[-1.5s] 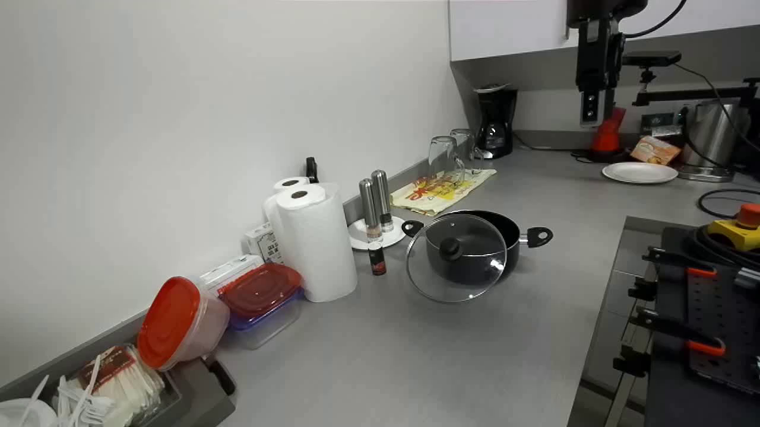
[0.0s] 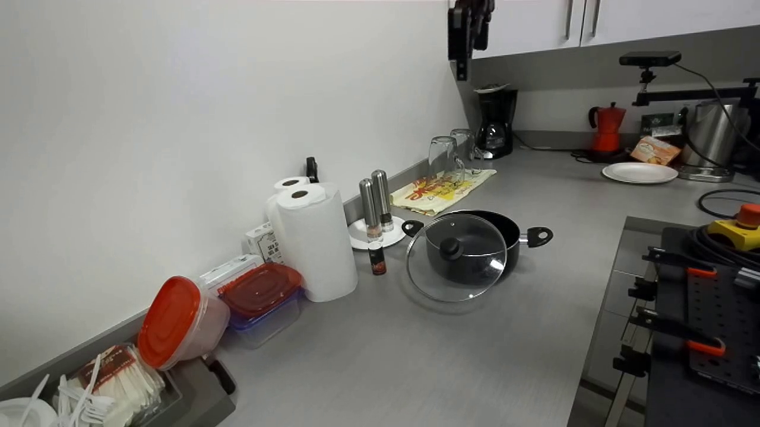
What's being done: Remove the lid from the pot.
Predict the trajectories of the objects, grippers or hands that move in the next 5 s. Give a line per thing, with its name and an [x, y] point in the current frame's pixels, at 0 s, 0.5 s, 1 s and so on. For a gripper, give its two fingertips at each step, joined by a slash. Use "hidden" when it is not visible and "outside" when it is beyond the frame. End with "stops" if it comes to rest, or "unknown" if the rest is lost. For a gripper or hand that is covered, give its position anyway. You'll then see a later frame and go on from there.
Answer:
gripper: [478, 48]/[462, 79] [469, 139]/[460, 173] [472, 155]/[462, 186] [463, 178]/[453, 207] [456, 200]/[446, 230] [439, 213]/[430, 245] [450, 220]/[443, 252] [454, 220]/[447, 252] [456, 227]/[450, 260] [456, 223]/[449, 255] [450, 221]/[443, 253]

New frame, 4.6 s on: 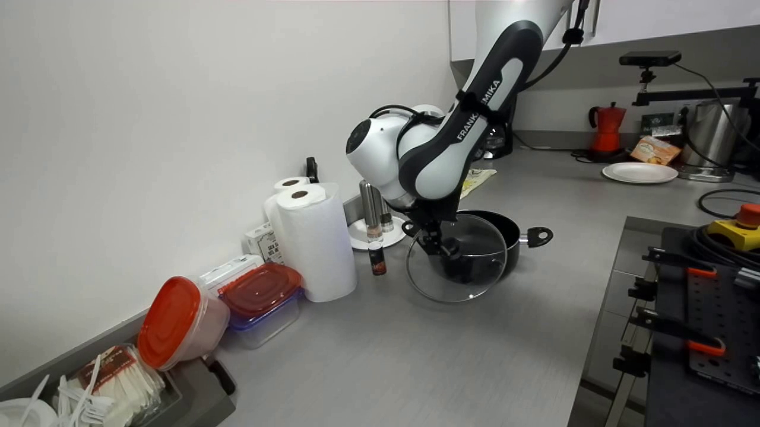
glass lid with black knob: [457, 257] [457, 257] [457, 257] [449, 252] [439, 247] [409, 236] [386, 276] [373, 332] [380, 372] [384, 386] [384, 390]
gripper: [453, 222]/[446, 254] [451, 223]/[444, 254] [455, 232]/[449, 260] [455, 240]/[451, 256] [449, 236]/[445, 253] [411, 214]/[405, 231] [389, 250]/[384, 268] [376, 301]/[372, 323] [381, 339]/[379, 362] [386, 358]/[384, 381] [387, 354]/[386, 382]

